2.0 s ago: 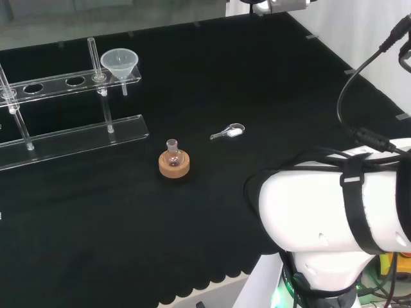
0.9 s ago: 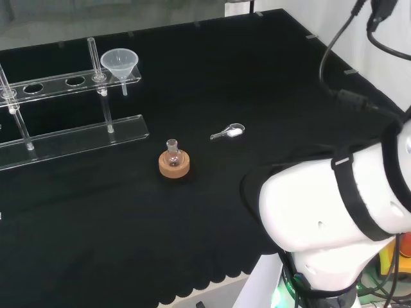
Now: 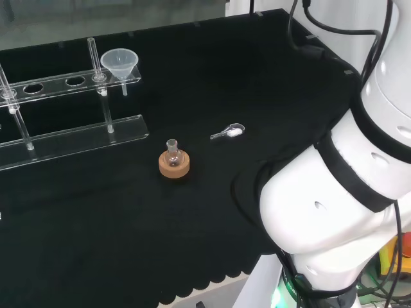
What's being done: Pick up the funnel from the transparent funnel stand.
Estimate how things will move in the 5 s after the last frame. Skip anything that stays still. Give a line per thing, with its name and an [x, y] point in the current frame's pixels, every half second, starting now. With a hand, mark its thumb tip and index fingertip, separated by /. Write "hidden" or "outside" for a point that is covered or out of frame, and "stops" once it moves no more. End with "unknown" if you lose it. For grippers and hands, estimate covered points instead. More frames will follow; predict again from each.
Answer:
robot hand: outside outside outside [81, 4]/[116, 0] [79, 10]/[116, 3] [76, 17]/[116, 6] [74, 23]/[115, 12] [81, 30]/[122, 18] [102, 49]/[139, 34] [90, 52]/[129, 36] [79, 37]/[119, 25]

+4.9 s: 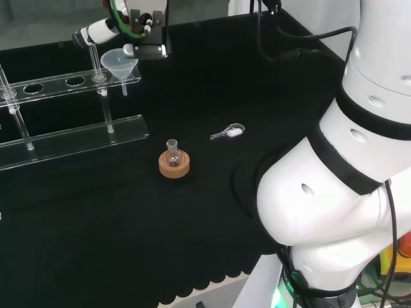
robot hand: [77, 40]/[118, 27] [84, 28]/[123, 17] [85, 25]/[124, 16] [85, 30]/[125, 20] [87, 35]/[126, 24] [88, 40]/[127, 28] [83, 47]/[123, 36] [79, 55]/[120, 44] [82, 62]/[122, 49] [86, 67]/[125, 52] [95, 69]/[131, 52]

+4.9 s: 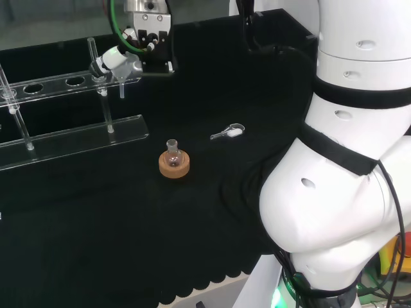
robot hand: [94, 69]/[130, 53] [99, 67]/[135, 52] [104, 64]/[139, 50] [106, 62]/[141, 49] [104, 60]/[139, 47] [101, 60]/[136, 49] [100, 61]/[135, 50] [98, 62]/[134, 50] [94, 61]/[130, 49] [87, 59]/[124, 48] [88, 62]/[124, 50]

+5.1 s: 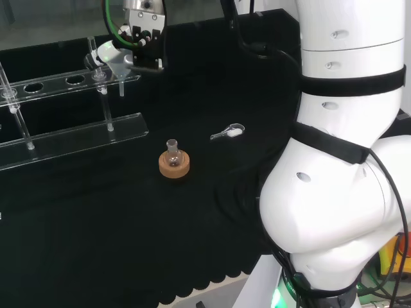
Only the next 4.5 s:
translucent plastic funnel: [119, 67] [119, 67] [120, 69] [124, 73] [125, 74] [124, 73] [126, 65] [127, 54] [128, 43] [130, 38]
robot hand: [89, 62]/[125, 50] [93, 64]/[124, 50] [96, 66]/[125, 51] [103, 69]/[130, 54] [107, 70]/[131, 55] [106, 69]/[129, 54] [107, 64]/[127, 46] [109, 57]/[123, 36] [113, 50]/[119, 27] [116, 45]/[119, 22]

